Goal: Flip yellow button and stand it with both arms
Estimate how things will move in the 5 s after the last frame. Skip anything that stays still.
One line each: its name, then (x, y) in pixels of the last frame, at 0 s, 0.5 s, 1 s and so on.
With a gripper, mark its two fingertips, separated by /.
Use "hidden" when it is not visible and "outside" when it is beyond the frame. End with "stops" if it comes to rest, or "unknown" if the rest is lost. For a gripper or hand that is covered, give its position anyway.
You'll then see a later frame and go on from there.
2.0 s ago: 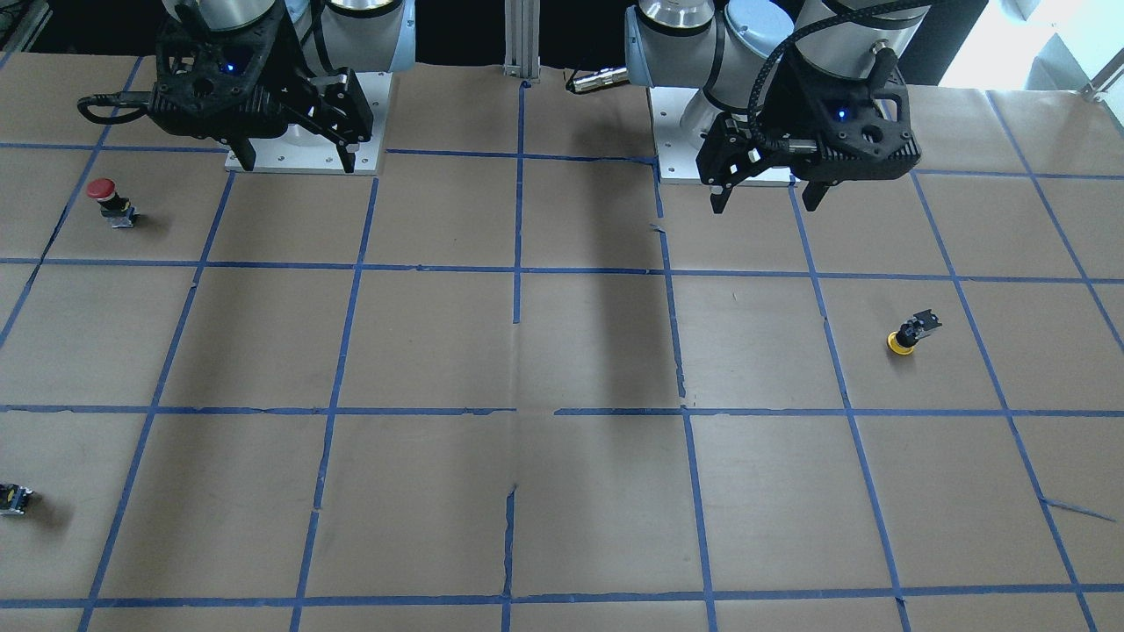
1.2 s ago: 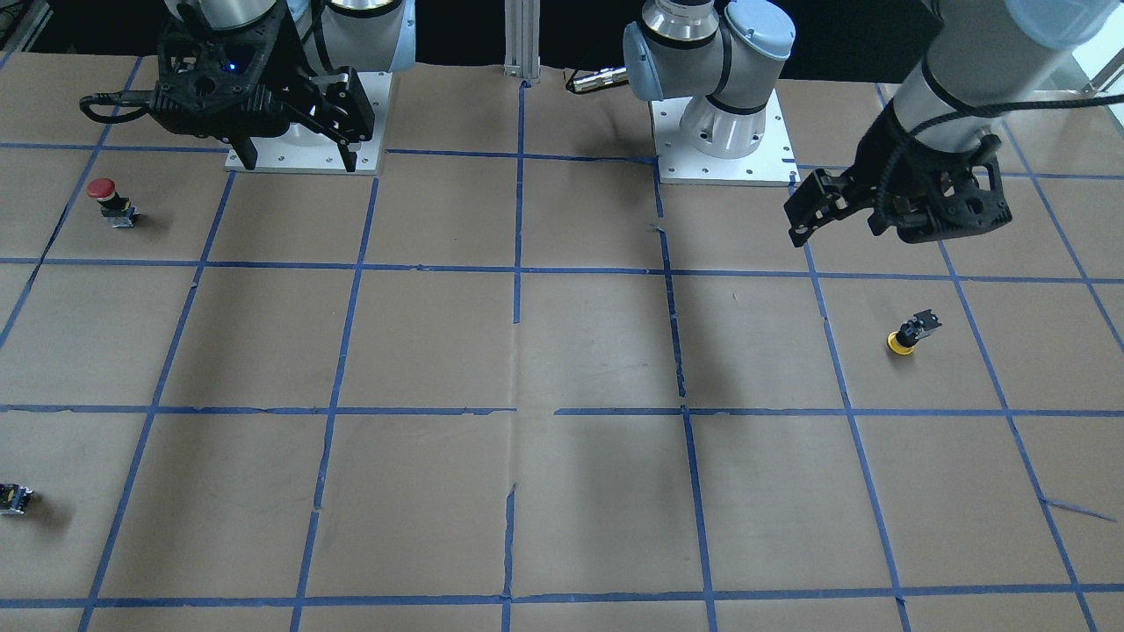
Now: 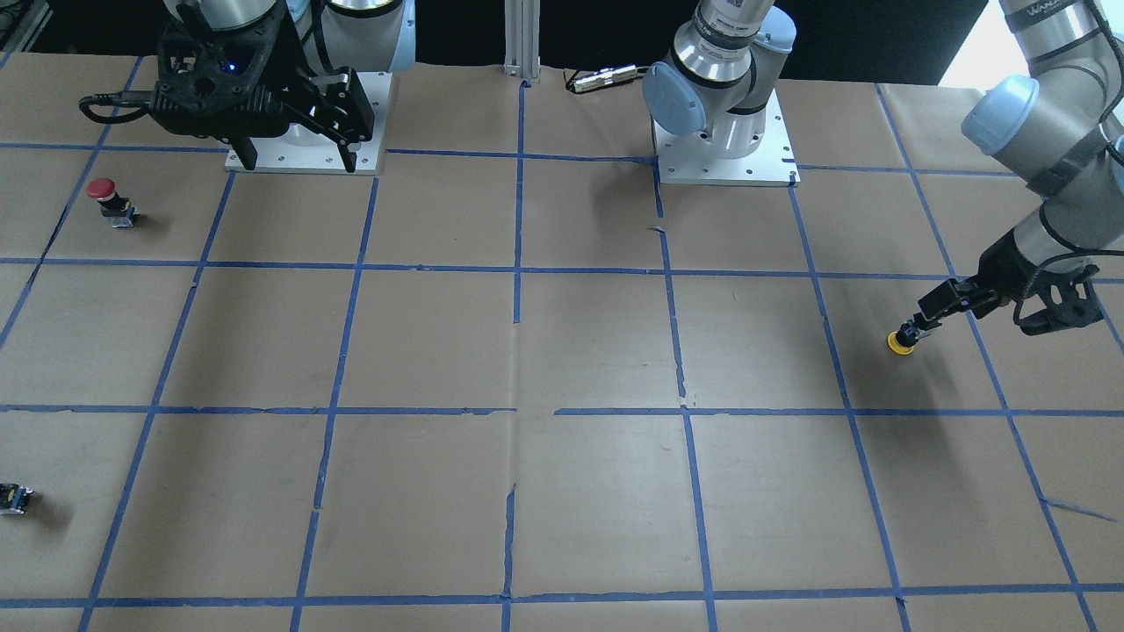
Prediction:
yellow push button: (913, 332) (913, 332) (913, 332) (913, 332) (875, 317) (800, 288) (726, 259) (639, 219) (559, 172) (496, 132) (472, 109)
robot's left gripper: (970, 314)/(918, 324) (958, 318)/(909, 326) (950, 324)/(902, 332) (929, 323)/(896, 329) (923, 326)/(902, 329) (860, 293)/(841, 292) (746, 255)/(732, 247) (621, 219)/(609, 200) (549, 175)/(539, 149) (502, 132)/(494, 100) (474, 105)/(467, 70)
robot's right gripper: (348, 167)/(258, 165) (348, 167)/(258, 165) (348, 167)/(258, 165) (348, 166)/(258, 164) (348, 167)/(257, 164) (346, 168)/(255, 165) (343, 169)/(252, 166) (339, 171)/(251, 168) (303, 163)/(233, 161) (291, 125)/(269, 133) (340, 93)/(350, 103)

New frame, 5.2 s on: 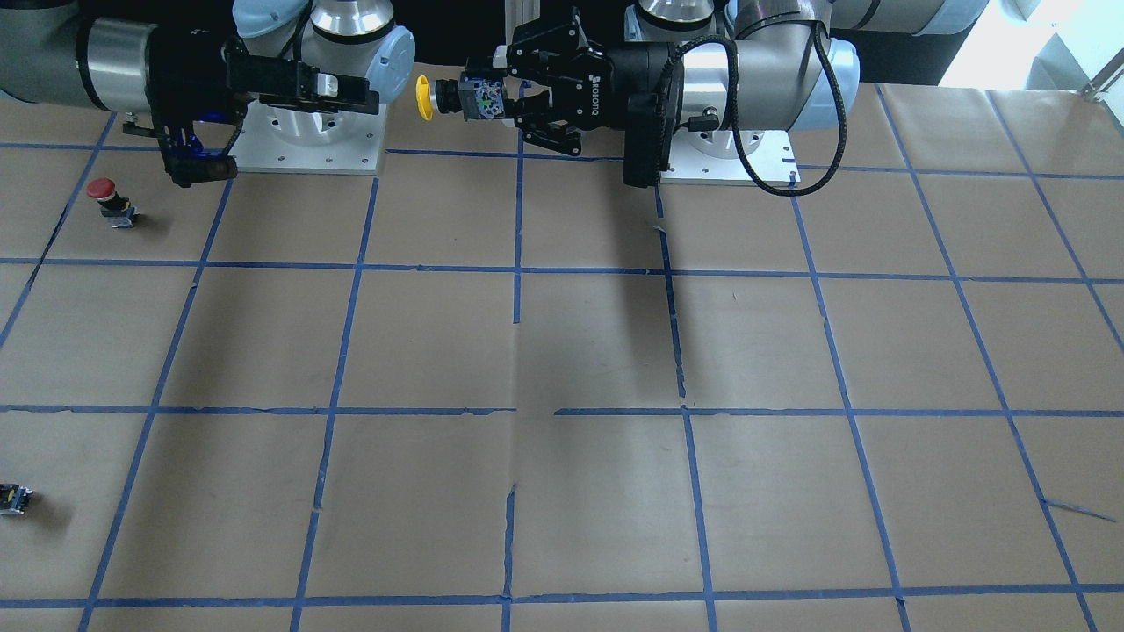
yellow push button: (462, 98) (462, 99) (462, 100) (461, 101) (461, 101) (451, 107) (426, 122) (363, 158) (275, 206) (187, 255) (84, 303)
robot's left gripper: (471, 106)/(465, 70) (470, 107)/(463, 71) (470, 108)/(463, 71) (470, 109)/(463, 71) (470, 109)/(463, 69) (486, 129)/(473, 44) (513, 147)/(494, 67) (577, 187)/(546, 125) (620, 202)/(576, 161) (704, 225)/(643, 201) (784, 222)/(709, 216)
robot's right gripper: (370, 94)/(380, 103) (422, 83)/(425, 97) (426, 92)/(429, 105) (430, 104)/(433, 117) (437, 104)/(439, 112) (437, 105)/(439, 112) (422, 114)/(420, 123) (353, 157)/(341, 170) (278, 196)/(256, 214) (192, 242)/(170, 266) (88, 289)/(70, 315)

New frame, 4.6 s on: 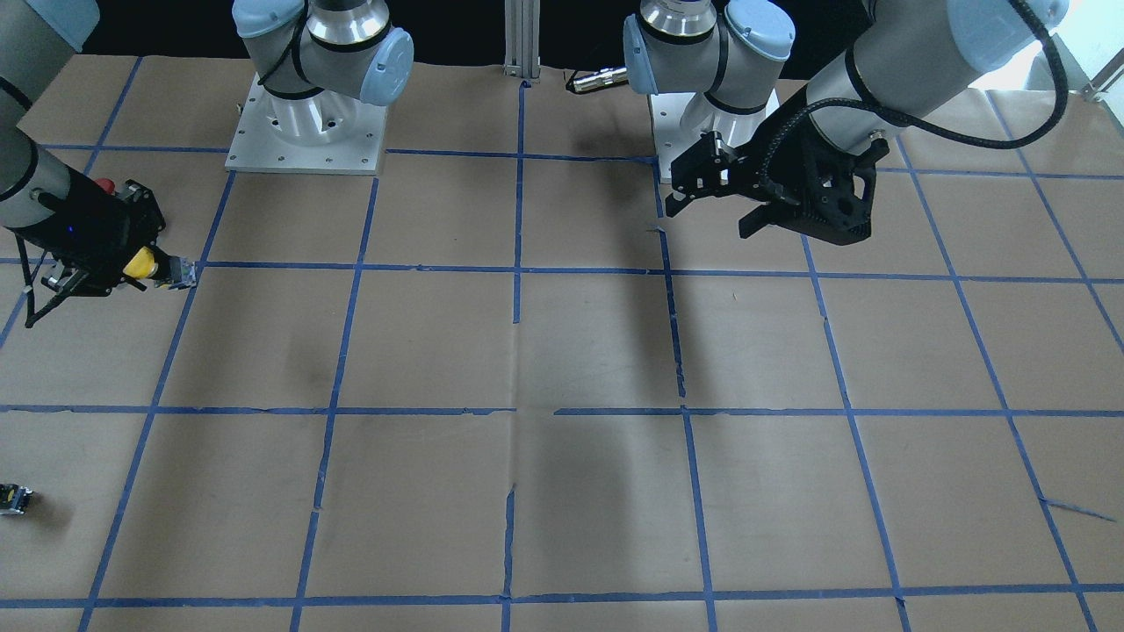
yellow push button: (162, 269) (66, 313) (58, 330) (52, 345) (59, 341) stops
robot's left gripper: (738, 230)/(671, 211) (792, 220)/(716, 218) (815, 212)/(734, 216) (820, 202)/(736, 206) (797, 203)/(714, 201) (814, 210)/(728, 209) stops
robot's right gripper: (164, 258)/(143, 283) (61, 299)/(44, 326) (16, 320)/(8, 347) (44, 331)/(47, 355) (53, 328)/(61, 348) (52, 319)/(60, 339) (43, 308)/(55, 348) (8, 289)/outside (27, 260)/outside (166, 214)/(100, 281) (303, 196)/(211, 235)

